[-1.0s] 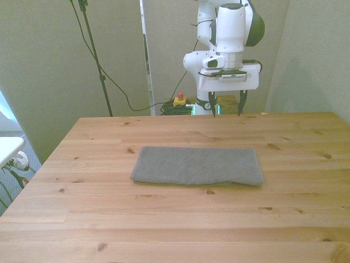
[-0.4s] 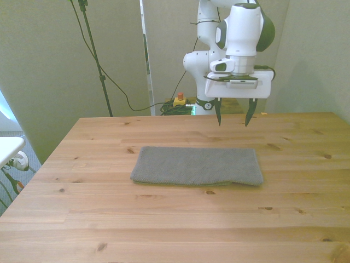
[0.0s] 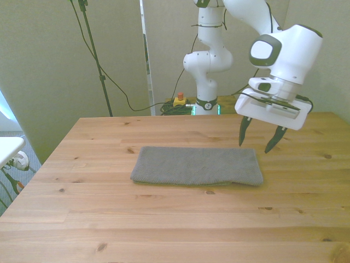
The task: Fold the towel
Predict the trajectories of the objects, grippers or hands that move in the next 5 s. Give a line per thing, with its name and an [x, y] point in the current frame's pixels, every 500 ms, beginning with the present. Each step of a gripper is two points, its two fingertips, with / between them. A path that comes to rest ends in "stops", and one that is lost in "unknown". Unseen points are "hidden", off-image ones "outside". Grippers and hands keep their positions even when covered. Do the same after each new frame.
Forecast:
gray towel: [197, 166] [197, 166] [197, 166] [197, 166] [197, 165] [197, 165] [197, 164] [196, 161] [185, 154] [177, 152] [167, 155]
gripper: [243, 142]/[267, 149] [253, 149]/[274, 160] [245, 154]/[266, 165] [239, 154]/[259, 166] [235, 155]/[254, 166] [239, 159]/[247, 163] [243, 160]/[243, 160] [237, 142]/[238, 142] [205, 124]/[206, 124] [184, 121]/[184, 121] [160, 130]/[161, 130]

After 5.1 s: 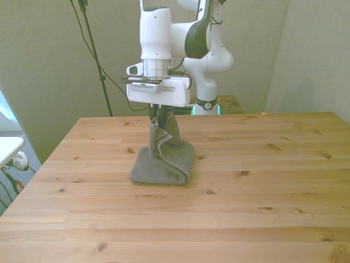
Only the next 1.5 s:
gripper: [159, 131]/[159, 131] [158, 141]/[158, 141] [155, 140]/[161, 140] [153, 129]/[172, 126]

